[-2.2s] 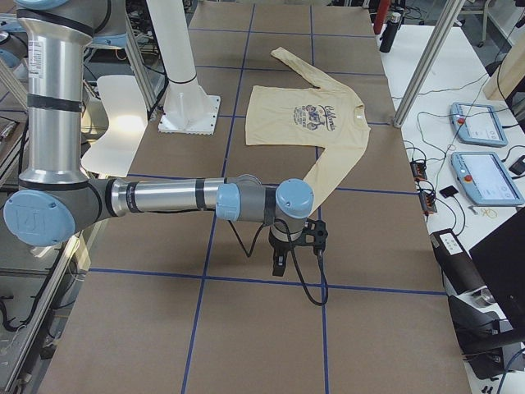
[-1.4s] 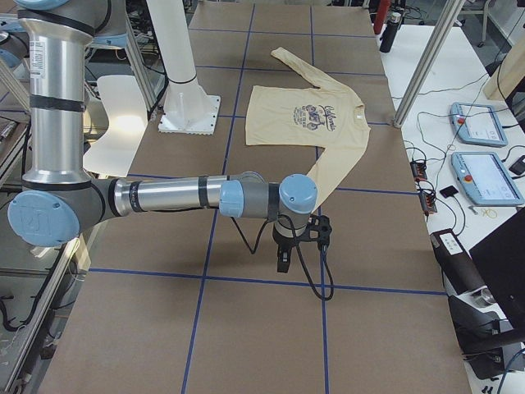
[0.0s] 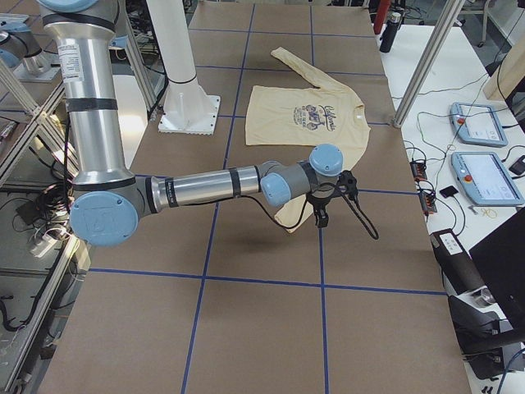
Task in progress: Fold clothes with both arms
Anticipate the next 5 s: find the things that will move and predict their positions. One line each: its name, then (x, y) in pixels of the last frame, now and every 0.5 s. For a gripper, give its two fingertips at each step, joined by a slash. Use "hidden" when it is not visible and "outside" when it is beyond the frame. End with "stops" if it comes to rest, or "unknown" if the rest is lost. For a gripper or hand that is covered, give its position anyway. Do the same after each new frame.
robot's right gripper: (312, 199)/(318, 223) (306, 201)/(310, 224) (300, 204)/(303, 226) (293, 208)/(296, 229) (291, 212)/(294, 233) (289, 213)/(292, 234) (287, 214)/(290, 233) (287, 217)/(289, 229) (288, 216)/(289, 216) (294, 201)/(294, 202) (317, 166)/(317, 167)

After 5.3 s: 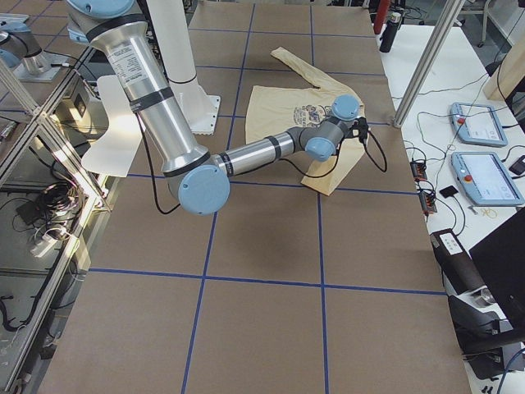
pale yellow long-sleeve shirt: (313, 123) (313, 120) (312, 117) (312, 113) stops
robot's left gripper: outside/(312, 1) outside/(312, 1) outside/(311, 2) outside/(311, 3) outside/(311, 5) outside/(312, 6) outside/(313, 5) outside/(313, 5) outside/(315, 4) (316, 6)/(316, 11) (304, 21)/(305, 27)
robot's right gripper: (329, 147)/(330, 148) (346, 114)/(346, 114) (356, 76)/(356, 77) (349, 66)/(349, 67) (346, 69)/(346, 70) (344, 75)/(344, 76) (340, 76)/(340, 77) (344, 74)/(345, 79) (342, 60)/(346, 74) (341, 61)/(342, 77) (335, 83)/(334, 99)

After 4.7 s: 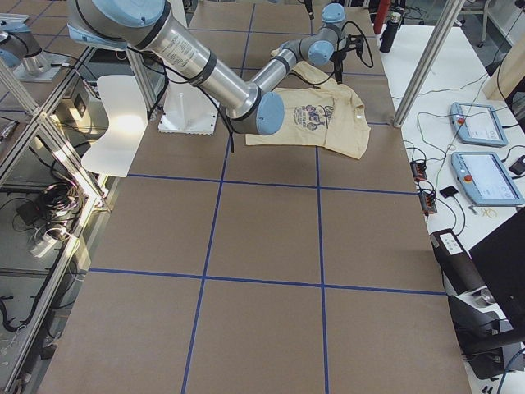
robot's left gripper: (312, 13)/(312, 18) (298, 26)/(299, 32) (285, 36)/(288, 43) (280, 41)/(284, 48) (279, 42)/(283, 50) (277, 44)/(281, 52) (277, 46)/(280, 52) stops
robot's right gripper: (340, 67)/(340, 83) (328, 95)/(328, 111) (312, 111)/(314, 126) stops

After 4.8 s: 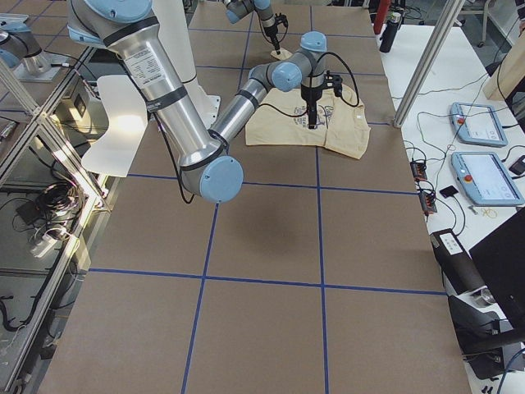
robot's left gripper: (277, 48)/(279, 53) (277, 50)/(278, 53) (278, 51)/(278, 52) (277, 51)/(277, 51) (298, 43)/(298, 44) (326, 42)/(326, 42) (334, 46)/(335, 46) (322, 80)/(322, 80) (324, 101)/(325, 101) (311, 115)/(311, 115) (305, 115)/(312, 115)
robot's right gripper: (309, 112)/(311, 128) (309, 112)/(311, 128) (309, 112)/(311, 128) (310, 112)/(311, 128) (309, 114)/(310, 131) (302, 124)/(302, 142) (299, 136)/(298, 153) (300, 142)/(297, 160) stops

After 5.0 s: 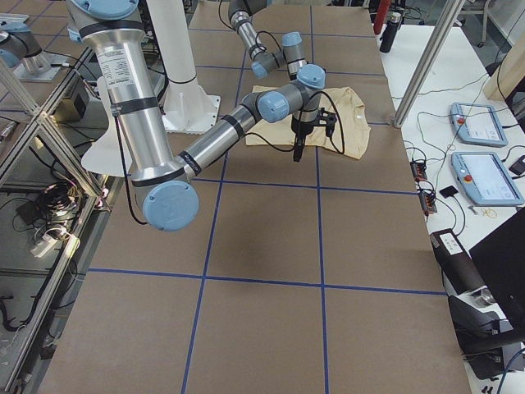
robot's left gripper: (305, 115)/(312, 115) (304, 97)/(313, 96) (296, 77)/(302, 77) (292, 72)/(298, 71) stops
robot's right gripper: (299, 142)/(296, 160) (297, 135)/(295, 153) (284, 126)/(280, 145) (264, 132)/(259, 150) (255, 129)/(250, 146) (253, 129)/(249, 144) (253, 132)/(248, 147) (251, 133)/(247, 147) (250, 135)/(246, 147) (249, 137)/(246, 146) (248, 139)/(247, 142)

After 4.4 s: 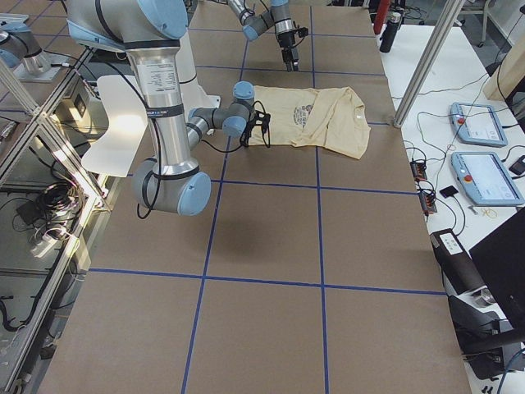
robot's left gripper: (290, 72)/(296, 71) (290, 72)/(296, 71) (290, 71)/(296, 71) (283, 66)/(288, 66) (271, 77)/(276, 81) (262, 83)/(267, 88) (260, 83)/(264, 90) (260, 82)/(264, 90) (259, 83)/(262, 91) stops
robot's right gripper: (249, 137)/(246, 146) (248, 139)/(247, 143) (248, 138)/(248, 138) (248, 131)/(248, 131) (250, 129)/(250, 129) (250, 127)/(250, 127) stops

